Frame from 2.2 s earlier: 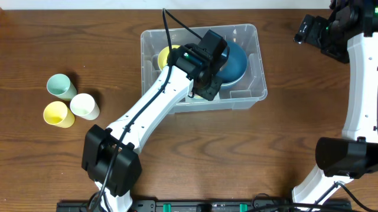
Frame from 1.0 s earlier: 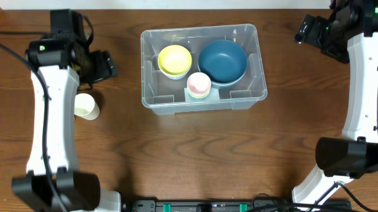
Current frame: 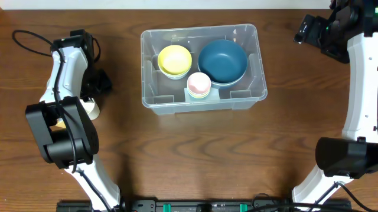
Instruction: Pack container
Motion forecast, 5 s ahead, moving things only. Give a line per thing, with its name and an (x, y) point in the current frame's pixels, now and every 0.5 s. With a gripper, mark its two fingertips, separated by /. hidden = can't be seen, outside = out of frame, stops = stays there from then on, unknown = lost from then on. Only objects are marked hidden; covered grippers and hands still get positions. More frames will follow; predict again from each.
white cup: (85, 107) (88, 107) (93, 108) (121, 71) (161, 75) (162, 84) (163, 94) stops
robot's left gripper: (93, 101)/(105, 95) (96, 102)/(102, 100) (104, 104)/(104, 104) (134, 68)/(134, 68) (174, 75)/(175, 75) (174, 88)/(174, 88) (174, 97)/(174, 97) (168, 95)/(181, 96) (167, 70)/(180, 70) (97, 50)/(115, 45) (53, 76)/(68, 67)

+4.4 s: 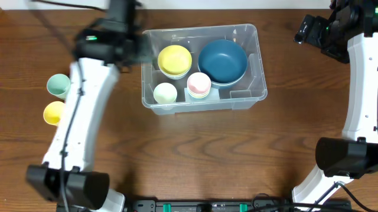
mint green cup: (61, 87) (61, 87) (61, 87) (75, 75) (92, 60) (151, 75) (158, 85) (163, 93) stops
robot's left gripper: (120, 51)/(138, 48) (54, 71)/(69, 62) (63, 85)/(75, 78) (74, 87)/(74, 87) (99, 54)/(100, 54) (167, 74)/(168, 74) (171, 93)/(172, 93) (161, 91)/(180, 93) (116, 80)/(139, 77) (64, 101)/(82, 88) (64, 114)/(78, 101)

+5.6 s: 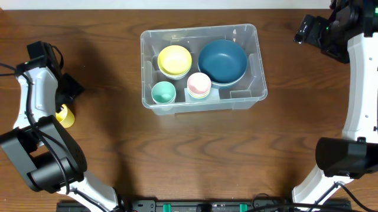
yellow cup: (59, 114) (61, 114) (77, 108) hidden hidden (160, 89) (161, 89) (162, 89) stops
robot's left gripper: (63, 106)/(77, 94) (72, 108)/(78, 103) (88, 99)/(88, 99) (134, 63)/(135, 63) (172, 78)/(173, 78) (168, 86)/(169, 86) (157, 87)/(178, 91) (142, 87)/(173, 92) (111, 118)/(149, 126) (69, 161)/(111, 166) (43, 166)/(89, 163)

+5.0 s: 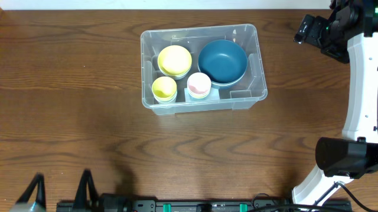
robot's left gripper: (42, 170)/(88, 167) (77, 123)/(114, 120) (94, 116)/(127, 114) (104, 117)/(135, 116) (107, 121)/(136, 120) stops
robot's right gripper: (299, 38)/(330, 53) (299, 38)/(330, 53) (299, 38)/(330, 53) (299, 38)/(330, 53) (299, 38)/(330, 53) (299, 38)/(330, 53) (299, 38)/(330, 53) (301, 36)/(333, 52) (292, 99)/(329, 111) (290, 103)/(328, 102) (277, 119)/(312, 113)

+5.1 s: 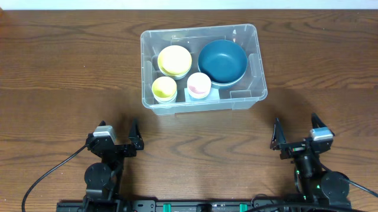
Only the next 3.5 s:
robot's right gripper: (276, 119)/(310, 113) (275, 117)/(308, 113) (271, 120)/(303, 116) stops

